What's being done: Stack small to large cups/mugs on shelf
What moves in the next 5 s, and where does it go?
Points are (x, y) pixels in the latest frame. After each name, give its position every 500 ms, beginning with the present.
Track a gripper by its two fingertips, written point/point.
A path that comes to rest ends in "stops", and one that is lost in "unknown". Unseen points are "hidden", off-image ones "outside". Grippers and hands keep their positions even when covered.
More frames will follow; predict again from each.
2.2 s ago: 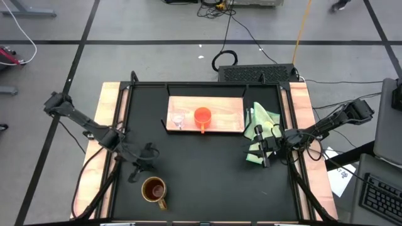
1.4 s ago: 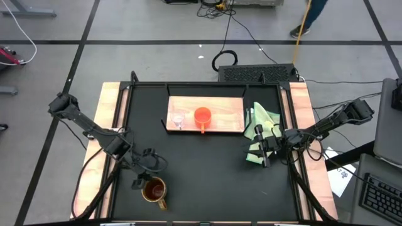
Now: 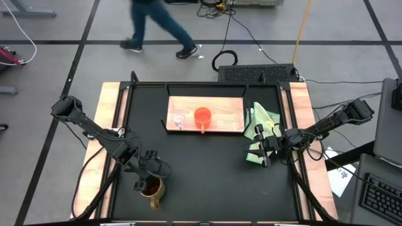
brown and green ceramic mug: (153, 189) (165, 183) (183, 181) (197, 178) (203, 173) stops
left gripper: (151, 184)/(153, 181) (163, 174)/(165, 171) (180, 174)/(182, 172) (194, 171)/(196, 170) (200, 168)/(202, 167) (199, 168)/(202, 167) (198, 169)/(203, 165) (197, 170)/(204, 164) (193, 169)/(200, 162) (187, 166)/(193, 160) (179, 161)/(183, 157)

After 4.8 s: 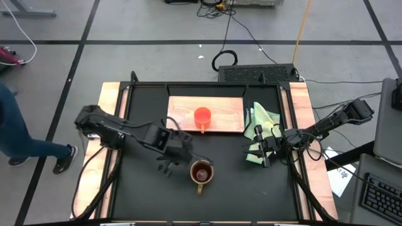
left gripper: (183, 164)/(188, 158) (173, 156)/(175, 154) (171, 152)/(172, 151) (170, 149)/(170, 148) stops
right gripper: (242, 152)/(242, 146) (242, 151)/(242, 147) (236, 151)/(236, 148) (228, 154)/(227, 152) (214, 164)/(212, 162) (210, 166)/(207, 162) (210, 165)/(207, 162) (210, 166)/(205, 163) (210, 165)/(205, 166) stops

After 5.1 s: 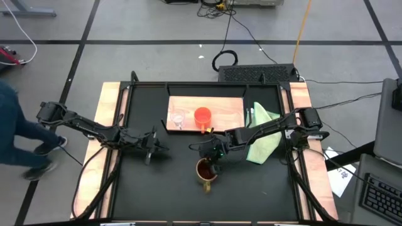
brown and green ceramic mug: (207, 172) (208, 170) (211, 167) (215, 164) (221, 160) (223, 150) (229, 137) (231, 129) (229, 124) (230, 120) (229, 118)
right gripper: (210, 164)/(208, 166) (211, 162)/(209, 163) (212, 157)/(210, 158) (214, 151)/(212, 152) (223, 146)/(221, 148) (229, 139)/(227, 141) (236, 129)/(234, 130) (239, 123)/(236, 125) (236, 118)/(234, 119) (237, 114)/(234, 116) (236, 112)/(233, 114)

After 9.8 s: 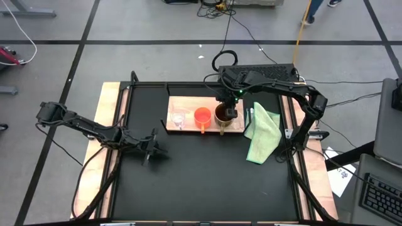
left gripper: (168, 153)/(168, 151) (167, 153)/(167, 152) (167, 153)/(167, 152) (167, 153)/(167, 152) (167, 153)/(167, 152) (167, 153)/(167, 152) (167, 152)/(167, 151) (165, 148)/(165, 147) (161, 143)/(161, 142) (159, 140)/(159, 139) (159, 137)/(159, 136)
right gripper: (231, 110)/(228, 112) (233, 112)/(227, 112) (234, 113)/(227, 111) (234, 113)/(228, 110) (235, 113)/(229, 109) (237, 114)/(232, 110) (241, 115)/(238, 111) (247, 120)/(247, 117) (254, 125)/(254, 124) (253, 126)/(253, 125) (249, 128)/(249, 127)

